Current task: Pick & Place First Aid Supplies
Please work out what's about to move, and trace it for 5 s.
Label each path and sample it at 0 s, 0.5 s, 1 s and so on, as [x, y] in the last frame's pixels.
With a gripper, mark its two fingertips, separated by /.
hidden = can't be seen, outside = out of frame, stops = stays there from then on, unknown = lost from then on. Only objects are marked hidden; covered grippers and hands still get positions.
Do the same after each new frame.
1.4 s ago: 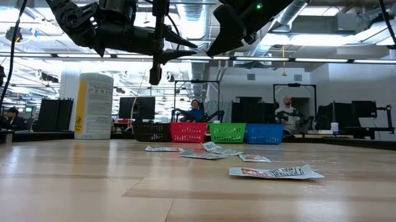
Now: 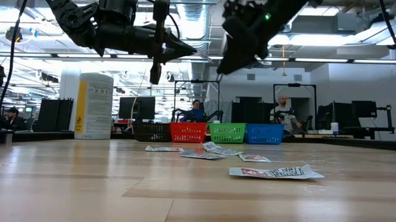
small white first aid packet: [199, 54] [186, 82] [162, 106] hidden hidden hidden hidden hidden hidden hidden hidden
small white and red packet: [254, 158] [254, 158] [254, 158] [254, 158] [254, 158] [254, 158] [254, 158] [257, 158] [259, 158] [255, 157] [247, 146]
robot's left gripper: [195, 52]/[195, 51] [185, 74]/[185, 74] [159, 103]/[159, 103] [154, 107]/[156, 106] [148, 119]/[151, 118] [155, 121]/[157, 119] [159, 113]/[161, 112] stops
robot's right gripper: [218, 72]/[224, 73] [235, 99]/[242, 102] [242, 101]/[247, 104] [240, 102]/[245, 104] [232, 95]/[238, 98] [236, 93]/[240, 97] [238, 127]/[242, 128] [254, 177]/[256, 176] [263, 183]/[261, 179] [263, 182]/[262, 180] [255, 160]/[255, 160]

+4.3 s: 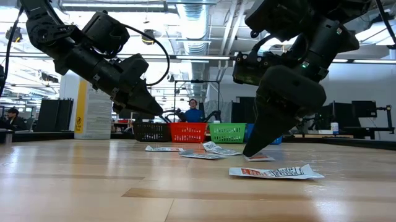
small white and red packet: [258, 157] [250, 155] [242, 133] [221, 107] [201, 81] [184, 61] [184, 64] [184, 66] [178, 75] [171, 84] hidden
robot's left gripper: [159, 113]/[161, 111] [159, 113]/[162, 111] [161, 111]/[164, 108] [175, 84]/[175, 77] [176, 71]/[177, 63] [176, 69]/[176, 60] [177, 68]/[178, 66] [178, 68]/[178, 68] [178, 69]/[178, 69] [176, 81]/[176, 80] [161, 91]/[162, 90]
robot's right gripper: [263, 182]/[262, 179] [262, 178]/[262, 177] [242, 132]/[242, 132] [219, 105]/[219, 105] [194, 78]/[194, 78] [185, 61]/[186, 61] [186, 61]/[186, 61] [185, 63]/[188, 66] [188, 97]/[195, 102] [195, 115]/[202, 120] [214, 129]/[220, 134]

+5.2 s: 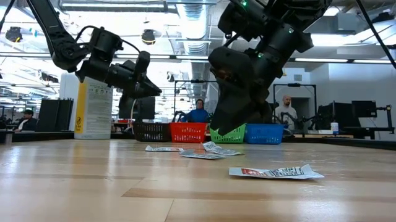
long printed bandage packet: [277, 173] [277, 173] [277, 173] [277, 173] [279, 167] [242, 123] [178, 51] [154, 32] [155, 45] [154, 52] [150, 48]
robot's left gripper: [160, 93]/[161, 91] [163, 100]/[165, 96] [170, 80]/[169, 77] [159, 63]/[156, 58] [143, 51]/[140, 43] [132, 44]/[128, 34] [135, 42]/[134, 30] [141, 43]/[143, 31] [143, 43]/[145, 31] [144, 44]/[146, 32] [144, 56]/[147, 45]
robot's right gripper: [214, 129]/[220, 134] [226, 104]/[229, 110] [295, 64]/[279, 78] [280, 135]/[271, 139] [319, 181]/[306, 177] [280, 154]/[280, 154] [189, 39]/[189, 39] [174, 45]/[174, 45] [174, 54]/[174, 54] [171, 60]/[171, 60] [171, 58]/[172, 58]

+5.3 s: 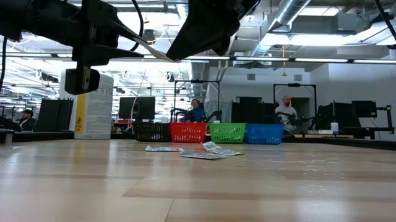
long printed bandage packet: [147, 46] [147, 51] [153, 58] [162, 67] [167, 77] [164, 86] [155, 98] hidden hidden hidden hidden
robot's left gripper: [143, 55]/[146, 44] [146, 52]/[146, 51] [153, 58]/[153, 57] [162, 66]/[162, 66] [168, 74]/[168, 74] [167, 79]/[167, 79] [156, 92]/[156, 92] [148, 93]/[148, 92] [150, 94]/[153, 91] [166, 86]/[168, 81] [168, 78]/[168, 72]
robot's right gripper: [171, 58]/[171, 58] [171, 58]/[172, 58] [171, 58]/[173, 60] [169, 57]/[175, 66] [168, 67]/[175, 74] [171, 77]/[178, 81] [184, 90]/[191, 93] [190, 97]/[197, 98] [192, 98]/[199, 100] [206, 116]/[213, 117] [206, 118]/[210, 117]

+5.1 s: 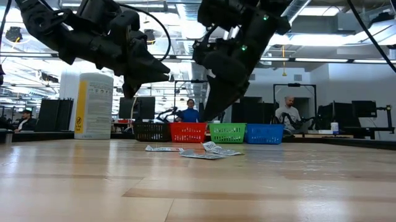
small white and red packet: [211, 146] [211, 146] [210, 147] [208, 148] [192, 142] [183, 128] [174, 113] [165, 99] [153, 89] [148, 85] [149, 87]
flat printed bandage packet: [226, 152] [226, 152] [230, 152] [234, 153] stops
robot's left gripper: [168, 78]/[169, 72] [168, 78]/[169, 72] [169, 80]/[170, 74] [169, 80]/[170, 75] [169, 80]/[170, 75] [161, 94]/[163, 88] [151, 92]/[152, 83] [143, 96]/[144, 88] [144, 96]/[146, 88] [150, 91]/[151, 82] [150, 87]/[150, 86]
robot's right gripper: [206, 119]/[208, 119] [208, 127]/[210, 127] [207, 153]/[209, 152] [211, 159]/[212, 159] [192, 141]/[192, 141] [174, 109]/[174, 109] [169, 99]/[169, 99] [167, 97]/[167, 97] [156, 88]/[156, 88] [150, 83]/[150, 83] [148, 80]/[148, 81]

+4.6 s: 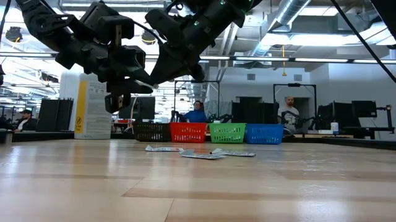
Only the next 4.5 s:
small white and red packet: [147, 84] [149, 88] [151, 92] [153, 95] [158, 93] [158, 97] [154, 107] [155, 111] hidden hidden
robot's left gripper: [151, 91]/[152, 83] [151, 88]/[151, 87] [153, 91]/[153, 91] [157, 95]/[157, 95] [158, 97]/[158, 97] [160, 92]/[160, 92] [152, 109]/[153, 109] [157, 104]/[160, 101] [154, 110]/[159, 108] [166, 91]/[169, 87]
robot's right gripper: [150, 83]/[150, 83] [148, 80]/[149, 81] [156, 88]/[161, 92] [173, 100]/[178, 103] [182, 105]/[185, 106] [236, 85]/[240, 88] [244, 89]/[247, 93] [236, 91]/[240, 95] [235, 88]/[238, 93] [234, 110]/[237, 115]

